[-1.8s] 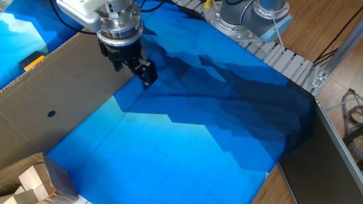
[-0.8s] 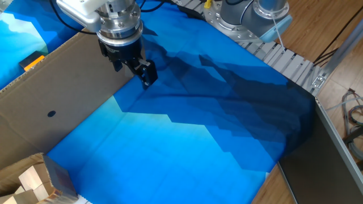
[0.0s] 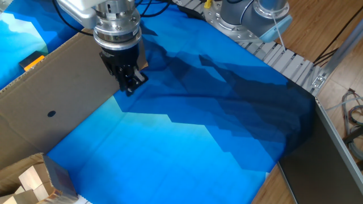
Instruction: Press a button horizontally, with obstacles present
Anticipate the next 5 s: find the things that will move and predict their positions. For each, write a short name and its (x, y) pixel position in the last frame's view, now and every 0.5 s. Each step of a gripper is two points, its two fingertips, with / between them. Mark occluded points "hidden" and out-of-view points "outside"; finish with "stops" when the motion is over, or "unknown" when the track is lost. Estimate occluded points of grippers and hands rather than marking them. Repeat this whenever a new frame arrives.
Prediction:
gripper: (128, 91)/(127, 90) (126, 92)/(126, 92) (129, 87)/(129, 87) (135, 80)/(135, 80) (140, 78)/(139, 78) (137, 76)/(137, 75) (135, 72)/(135, 72) (134, 73)/(134, 73) (133, 76)/(133, 76) (130, 83)/(130, 83) (136, 69)/(136, 69)

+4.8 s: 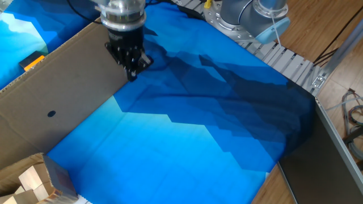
gripper: (132, 80)/(132, 80) (142, 57)/(142, 57) (155, 43)/(154, 43) (156, 40)/(155, 40) (157, 42)/(157, 42) (146, 44)/(146, 44) (130, 28)/(130, 28) (103, 15)/(103, 15) (100, 15)/(99, 15) (92, 16)/(91, 16) (91, 11)/(90, 11)

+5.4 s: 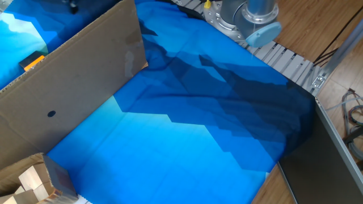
gripper: (75, 10)/(74, 10) (59, 21)/(59, 21) (56, 32)/(55, 32) (56, 43)/(55, 43) (56, 50)/(56, 50) (59, 53)/(59, 53) (64, 50)/(64, 49) (62, 54)/(62, 54) (54, 71)/(54, 71) (50, 81)/(50, 81) (48, 85)/(48, 84)

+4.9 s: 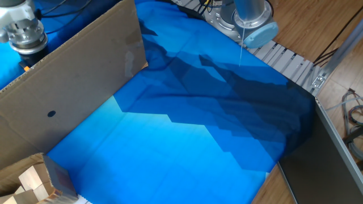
gripper: (49, 84)/(48, 84) (48, 85)/(48, 85) (48, 84)/(48, 83) (48, 82)/(48, 82) (49, 81)/(49, 80) (49, 79)/(49, 79) (46, 76)/(46, 76) (45, 75)/(44, 75) (44, 75)/(43, 75) (45, 75)/(44, 75) (56, 75)/(56, 75)

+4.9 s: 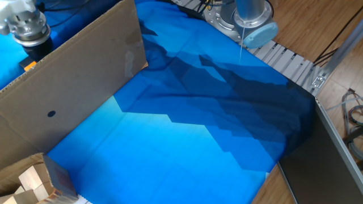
gripper: (54, 76)/(53, 76) (58, 68)/(58, 67) (59, 58)/(59, 58) (54, 66)/(54, 66) (49, 71)/(49, 71) (54, 58)/(54, 58) (58, 45)/(58, 45) (53, 50)/(53, 50) (47, 53)/(47, 53) (52, 36)/(52, 36) (60, 21)/(59, 21)

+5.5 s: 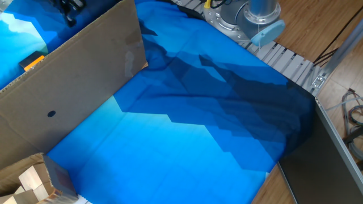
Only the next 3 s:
gripper: (72, 23)/(72, 22) (89, 39)/(88, 39) (99, 51)/(99, 51) (104, 53)/(103, 53) (110, 58)/(110, 58) (125, 60)/(125, 60) (128, 68)/(128, 68)

